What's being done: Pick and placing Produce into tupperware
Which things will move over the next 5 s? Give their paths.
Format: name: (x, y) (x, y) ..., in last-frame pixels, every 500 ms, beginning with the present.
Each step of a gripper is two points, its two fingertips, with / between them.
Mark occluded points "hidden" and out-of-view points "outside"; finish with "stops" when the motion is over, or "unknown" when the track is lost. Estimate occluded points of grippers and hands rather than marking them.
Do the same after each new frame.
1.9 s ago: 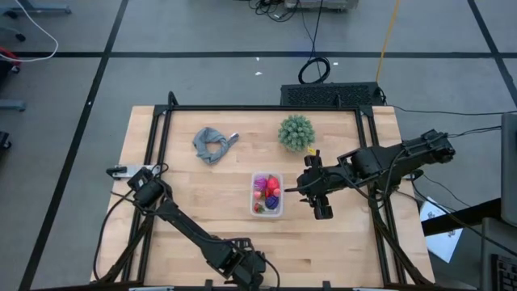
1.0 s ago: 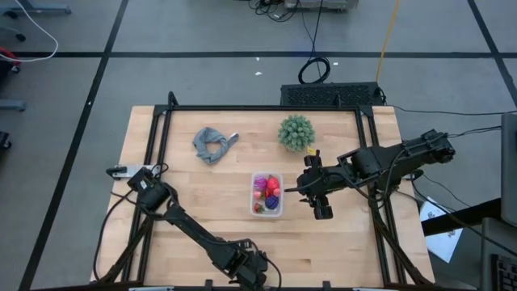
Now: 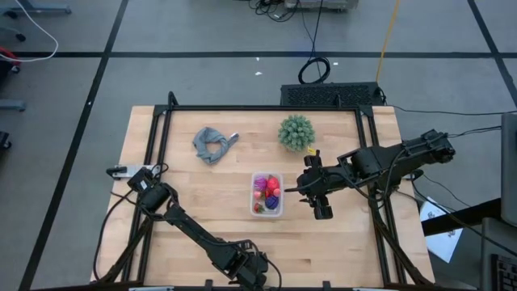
robot's left gripper: (253, 268)/(254, 280) (253, 269)/(253, 277) (252, 265)/(253, 273) (250, 258)/(251, 266) (247, 234)/(248, 242) (247, 200)/(248, 207) (255, 185)/(255, 192) (264, 186)/(265, 193) (266, 189)/(266, 196) stops
robot's right gripper: (300, 200)/(298, 188) (300, 200)/(298, 188) (300, 200)/(298, 188) (300, 200)/(298, 188) (301, 200)/(299, 188) (309, 197)/(306, 185) (315, 187)/(313, 174) (317, 183)/(314, 170) stops

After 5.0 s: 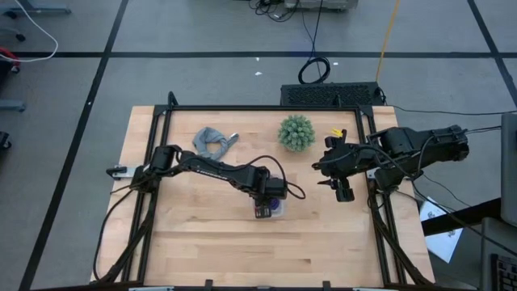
robot's left gripper: (266, 192)/(266, 199) (266, 192)/(266, 198) (266, 192)/(266, 198) (266, 189)/(266, 198) (266, 185)/(267, 199) (264, 184)/(265, 199) (264, 185)/(265, 200) (263, 183)/(265, 203) (263, 183)/(266, 200) (257, 172)/(258, 183) (219, 153)/(223, 163)
robot's right gripper: (318, 183)/(316, 171) (317, 183)/(315, 170) (317, 183)/(315, 170) (317, 183)/(315, 171) (317, 183)/(315, 170) (317, 183)/(315, 171) (317, 183)/(315, 171) (317, 183)/(315, 171) (317, 183)/(315, 171) (316, 183)/(314, 170) (336, 164)/(335, 151)

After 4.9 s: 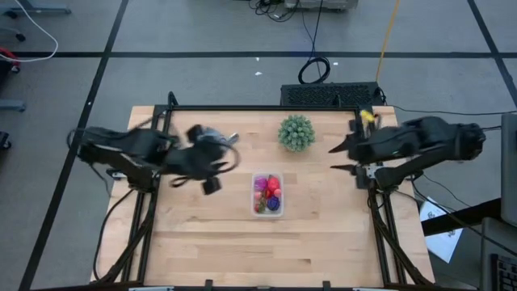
robot's left gripper: (229, 153)/(232, 163) (196, 165)/(200, 175) (198, 177)/(202, 186) (203, 164)/(207, 172) (214, 163)/(217, 171) (207, 159)/(209, 166) (209, 172)/(209, 180) (211, 160)/(212, 167) (212, 169)/(212, 176) (210, 163)/(211, 171) (209, 166)/(210, 173)
robot's right gripper: (329, 168)/(327, 154) (361, 157)/(358, 144) (345, 169)/(343, 157) (349, 147)/(350, 135) (332, 161)/(332, 150) (346, 154)/(347, 143) (335, 174)/(333, 164) (335, 167)/(333, 156) (337, 170)/(334, 159) (337, 166)/(335, 155) (340, 169)/(337, 158)

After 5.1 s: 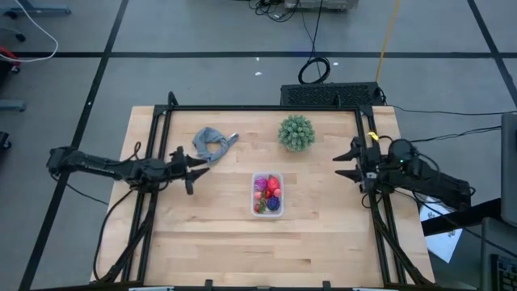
robot's left gripper: (208, 163)/(210, 170) (208, 160)/(210, 166) (205, 153)/(207, 160) (202, 158)/(203, 166) stops
robot's right gripper: (336, 170)/(334, 160) (329, 171)/(328, 160) (329, 169)/(328, 159) (330, 170)/(328, 159) (328, 174)/(326, 163) (323, 167)/(323, 157) (322, 161)/(324, 152) stops

